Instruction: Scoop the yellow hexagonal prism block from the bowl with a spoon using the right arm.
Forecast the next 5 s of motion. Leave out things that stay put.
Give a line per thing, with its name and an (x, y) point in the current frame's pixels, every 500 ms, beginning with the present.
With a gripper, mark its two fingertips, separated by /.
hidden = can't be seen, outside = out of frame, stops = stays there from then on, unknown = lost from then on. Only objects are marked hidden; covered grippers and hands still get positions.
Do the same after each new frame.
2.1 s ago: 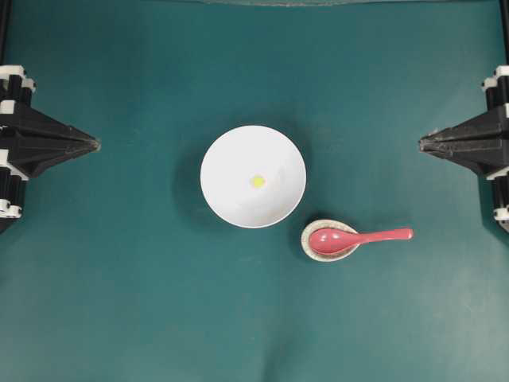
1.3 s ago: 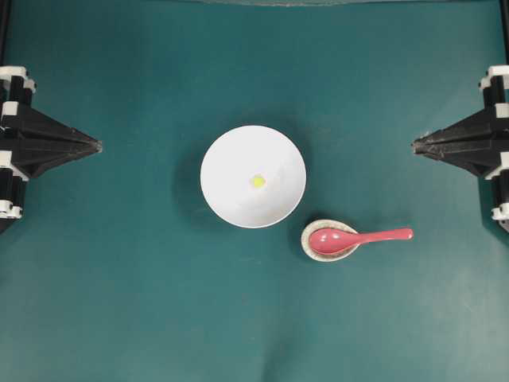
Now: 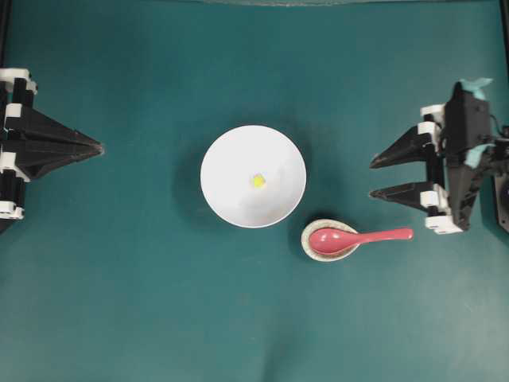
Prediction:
red spoon: (355, 239) (355, 239) (355, 239) (355, 239) (355, 239) (355, 239) (354, 239) (351, 239) (341, 207) (326, 185) (308, 184)
robot's right gripper: (375, 203)/(375, 154) (374, 231)/(371, 184) (380, 252)/(375, 206) (376, 256)/(371, 212) (377, 258)/(372, 214) (375, 258)/(370, 215) (372, 251)/(369, 224) (370, 252)/(367, 224) (357, 224)/(355, 195) (335, 190)/(337, 161) (317, 193)/(320, 166)

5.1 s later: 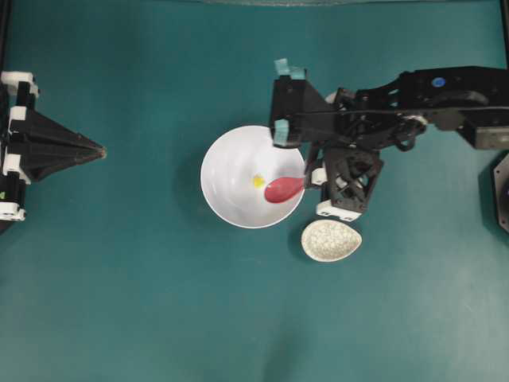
red spoon: (304, 184) (300, 179) (296, 177) (283, 177) (269, 174) (259, 171) (259, 168) (262, 165) (259, 157) (271, 143) (282, 130)
yellow hexagonal block: (258, 181) (258, 181) (255, 181) (241, 179) (228, 175) (217, 171) (222, 169) (230, 166) (226, 158) (239, 143) (253, 128)
robot's right gripper: (315, 194)/(317, 167) (308, 189)/(313, 163) (307, 188)/(312, 162) (289, 186)/(293, 161) (272, 183)/(277, 158) (261, 179)/(266, 154) (261, 177)/(267, 152) (265, 174)/(270, 149) (265, 166)/(270, 140) (276, 152)/(281, 123) (307, 139)/(311, 108)

